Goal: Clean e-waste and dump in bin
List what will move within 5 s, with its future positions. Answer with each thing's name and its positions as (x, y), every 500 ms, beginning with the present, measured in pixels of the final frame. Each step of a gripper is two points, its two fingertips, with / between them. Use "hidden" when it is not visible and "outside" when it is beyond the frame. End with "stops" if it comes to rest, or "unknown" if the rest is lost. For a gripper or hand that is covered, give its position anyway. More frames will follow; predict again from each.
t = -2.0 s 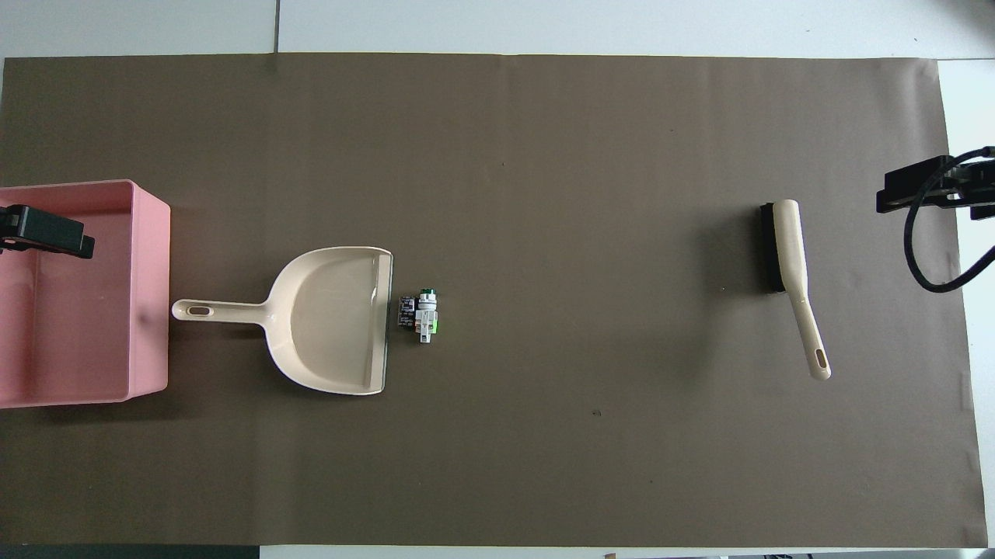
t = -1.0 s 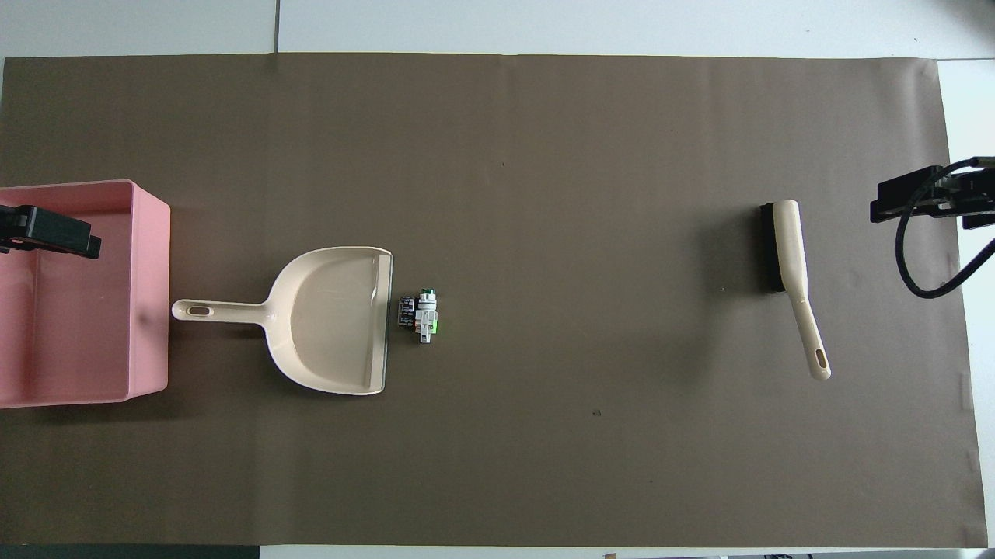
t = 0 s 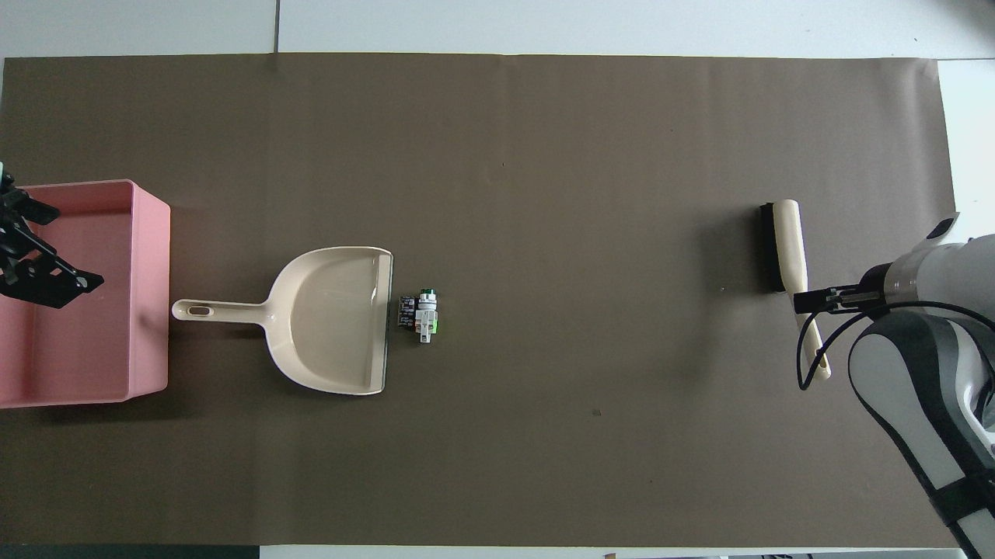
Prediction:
beige dustpan: (306, 318) (306, 318) (306, 318) (306, 318) (306, 318) (306, 317) (305, 306) (281, 296) (282, 304) (297, 309) (303, 310)
beige hand brush: (791, 279) (791, 279) (791, 279) (791, 279) (791, 279) (785, 277) (757, 268) (680, 281) (577, 326) (501, 351) (449, 360)
robot's left gripper: (88, 280)/(47, 218) (147, 305)/(137, 240) (202, 314)/(194, 256) (237, 327)/(229, 272) (240, 333)/(233, 281) (244, 333)/(238, 284) (250, 323)/(246, 297) (217, 310)/(215, 289) (223, 312)/(224, 291) (233, 312)/(235, 291) (241, 313)/(243, 292)
robot's right gripper: (860, 298)/(799, 303) (839, 311)/(782, 317) (833, 306)/(779, 311) (830, 308)/(778, 313) (813, 310)/(785, 313) (804, 310)/(789, 311) (788, 293)/(772, 294) (694, 314)/(677, 315) (583, 364)/(566, 364) (514, 386)/(498, 387) (461, 384)/(445, 386)

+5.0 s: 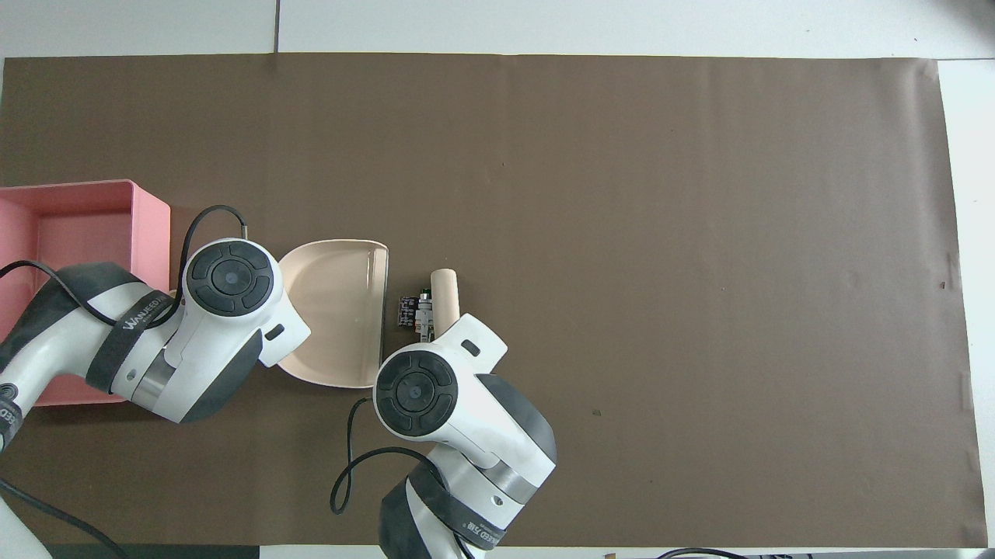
beige dustpan: (303, 311) (306, 312) (311, 311) (312, 307) (276, 295) (194, 272) (43, 269) (4, 281) stops
beige hand brush: (446, 360) (395, 370) (354, 365) (398, 347) (530, 311) (720, 265) (789, 271) (794, 286) stops
black capacitor: (407, 312) (356, 309) (307, 302) (305, 300) (269, 289) (189, 269) (36, 266) hidden (16, 284) (95, 295) (68, 297)
white and green push-button switch: (426, 317) (373, 324) (340, 323) (346, 319) (313, 305) (234, 283) (79, 281) (9, 294) (33, 299) (117, 309) (127, 312)
robot's left gripper: (241, 313)/(243, 293) (245, 316)/(247, 296) (249, 313)/(251, 293) (248, 311)/(249, 291) (248, 304)/(248, 283) (140, 286)/(139, 263) outside outside outside outside outside
robot's right gripper: (460, 385)/(445, 386) (411, 397)/(396, 398) (363, 391)/(346, 392) (384, 389)/(366, 389) (555, 334)/(535, 331) (744, 295)/(726, 294) (807, 304)/(792, 304) (806, 320)/(792, 320) (811, 321)/(796, 321) (826, 318)/(784, 320) (860, 261)/(795, 268)

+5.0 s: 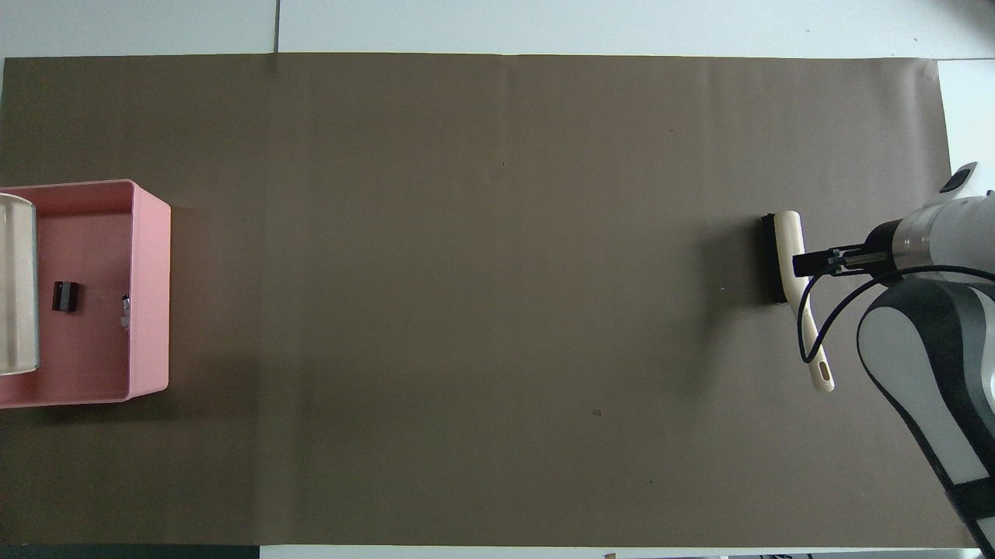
beige dustpan: (3, 284) (109, 284) (255, 299) (300, 294) (325, 292) stops
black capacitor: (65, 297) hidden hidden hidden (43, 295) (43, 295) hidden hidden (43, 295) stops
robot's left gripper: outside (13, 289)/(16, 263) (179, 307)/(181, 283) (244, 294)/(246, 273) (270, 294)/(273, 274) (268, 297)/(272, 269) (207, 324)/(171, 272) (184, 304)/(119, 285) (84, 244)/(2, 246) (39, 242)/outside (45, 248)/outside
robot's right gripper: (866, 256)/(800, 263) (933, 222)/(851, 219) outside/(922, 223) outside/(914, 222) outside/(914, 224) outside/(911, 224) outside/(910, 224) outside/(907, 225) stops

